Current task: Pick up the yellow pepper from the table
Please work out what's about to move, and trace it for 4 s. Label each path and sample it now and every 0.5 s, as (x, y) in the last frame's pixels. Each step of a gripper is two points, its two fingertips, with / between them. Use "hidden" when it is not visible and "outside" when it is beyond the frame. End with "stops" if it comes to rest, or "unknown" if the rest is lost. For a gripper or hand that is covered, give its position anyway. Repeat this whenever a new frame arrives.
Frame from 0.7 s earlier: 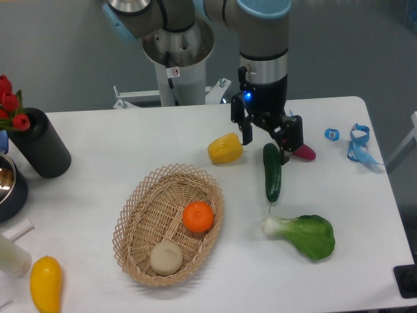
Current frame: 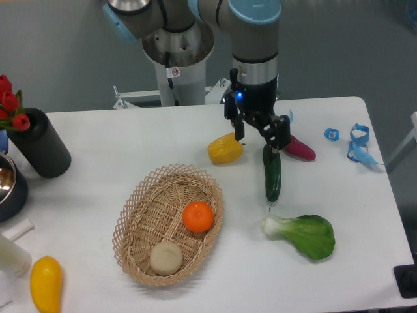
yellow pepper: (225, 149) (225, 149) (225, 149) (225, 149) (225, 149) (225, 149) (225, 149) (227, 152) (229, 159)
gripper: (271, 158)/(241, 139) (257, 159)/(229, 140) (247, 156)/(232, 131) (241, 152)/(229, 125) (233, 153)/(222, 126) (231, 157)/(216, 131) (230, 157)/(218, 135) (228, 153)/(224, 144) (230, 165)/(222, 158)

